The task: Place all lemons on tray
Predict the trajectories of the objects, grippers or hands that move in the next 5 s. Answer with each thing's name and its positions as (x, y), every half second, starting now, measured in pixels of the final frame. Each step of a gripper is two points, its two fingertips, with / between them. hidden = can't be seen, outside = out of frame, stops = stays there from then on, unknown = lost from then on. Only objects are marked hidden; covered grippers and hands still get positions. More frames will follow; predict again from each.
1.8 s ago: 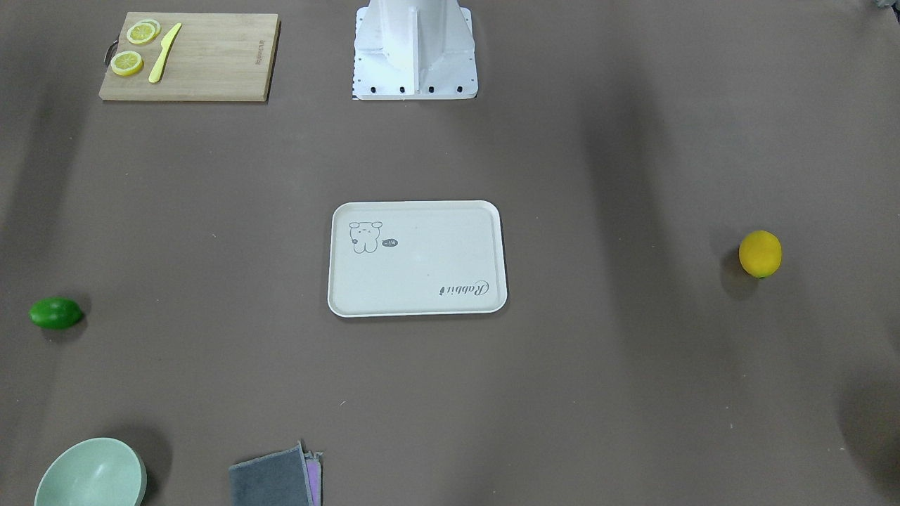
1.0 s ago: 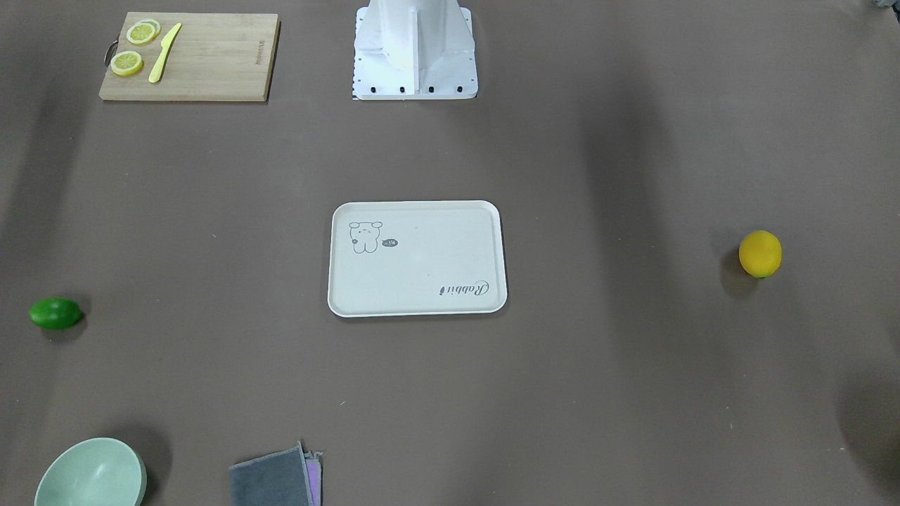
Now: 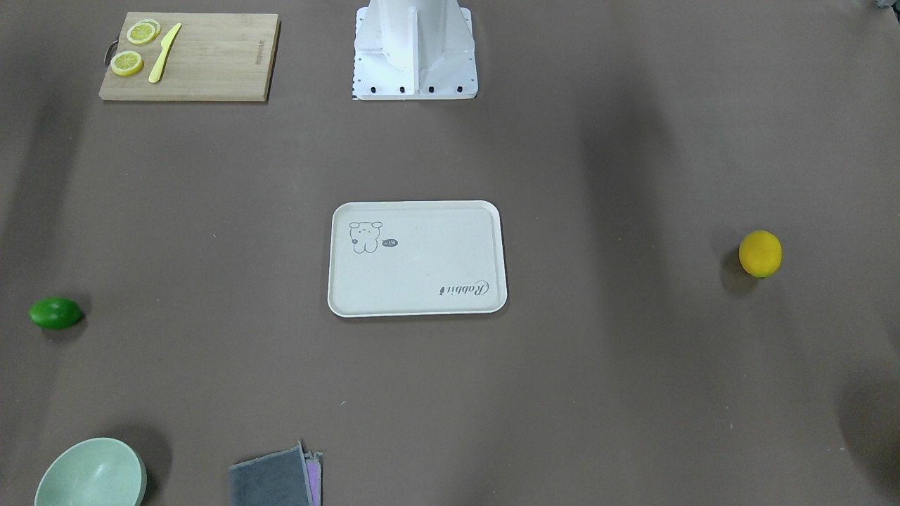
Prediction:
robot's left gripper: outside outside outside outside outside outside/(892, 206) (872, 243)/(823, 234) (841, 266)/(792, 257) (794, 275)/(746, 263) (789, 272)/(741, 258) (795, 264)/(747, 251)
robot's right gripper: outside outside outside outside outside outside outside (0, 275)/outside (18, 287)/outside (16, 292)/outside (14, 297)/outside

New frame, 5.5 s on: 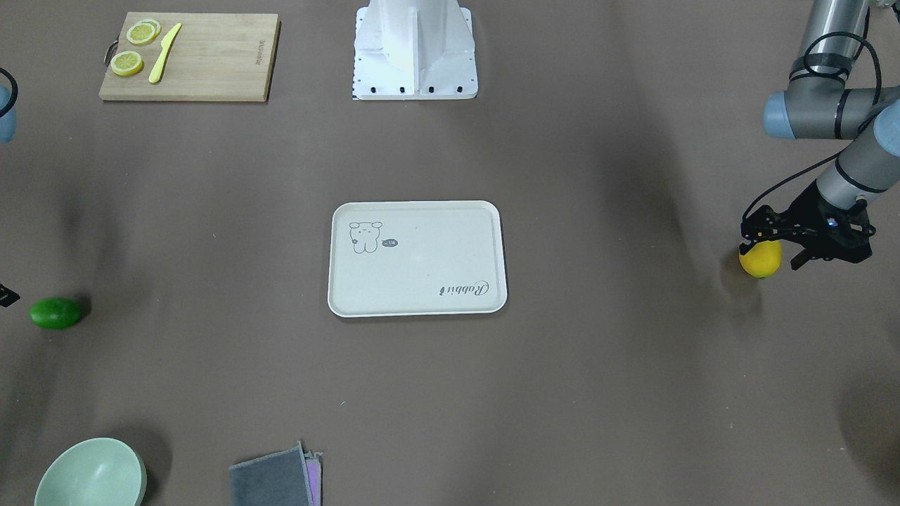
yellow lemon: (761, 253) (749, 246) (737, 239) (727, 235) (723, 241) (719, 247) (691, 254) (643, 256) (599, 250) (557, 243) (516, 235)
green lemon: (56, 313) (56, 313) (56, 313) (56, 313) (56, 313) (56, 313) (56, 313) (55, 311) (81, 304) (124, 296) (168, 288)
robot's left gripper: (780, 258)/(734, 243) (755, 244)/(724, 231) (751, 228)/(717, 213) (739, 235)/(703, 220) (739, 240)/(702, 224) (739, 244)/(701, 229) (710, 257)/(672, 242) (655, 255)/(618, 242) (626, 252)/(588, 239) (561, 238)/(523, 228) (522, 231)/(485, 225)
robot's right gripper: (9, 302)/outside (8, 309)/outside (18, 316)/outside (41, 326)/(13, 288) (53, 324)/(23, 287) (63, 323)/(32, 287) (67, 323)/(35, 288) (68, 322)/(38, 288) (74, 318)/(51, 294) (115, 312)/(89, 293) (228, 278)/(194, 272)

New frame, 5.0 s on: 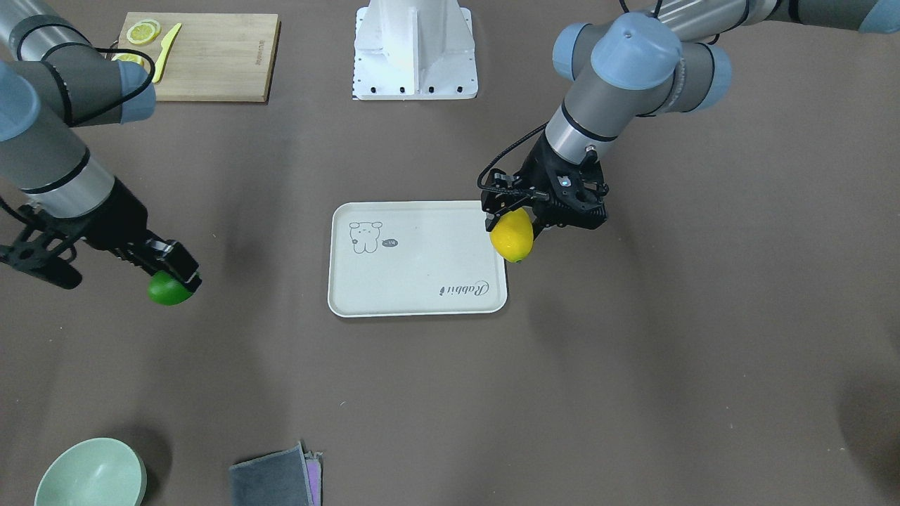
yellow lemon: (512, 235) (488, 230) (467, 227) (467, 234) (467, 240) stops
green lemon: (172, 287) (267, 279) (355, 273) (378, 278) (400, 282) (422, 288) (437, 294) stops
robot's left gripper: (520, 230)/(483, 225) (490, 218)/(454, 216) (482, 224)/(448, 222) (481, 234)/(448, 234) (483, 240)/(450, 240) (502, 243)/(454, 241) (592, 255)/(537, 248) (688, 265)/(631, 260) (819, 248)/(761, 246) outside outside
robot's right gripper: (238, 275)/(204, 270) (330, 258)/(296, 266) (375, 265)/(342, 276) (392, 264)/(360, 275) (411, 258)/(363, 273) (387, 275)/(335, 290) (269, 307)/(210, 325) (146, 313)/(84, 328) (12, 310)/outside outside outside

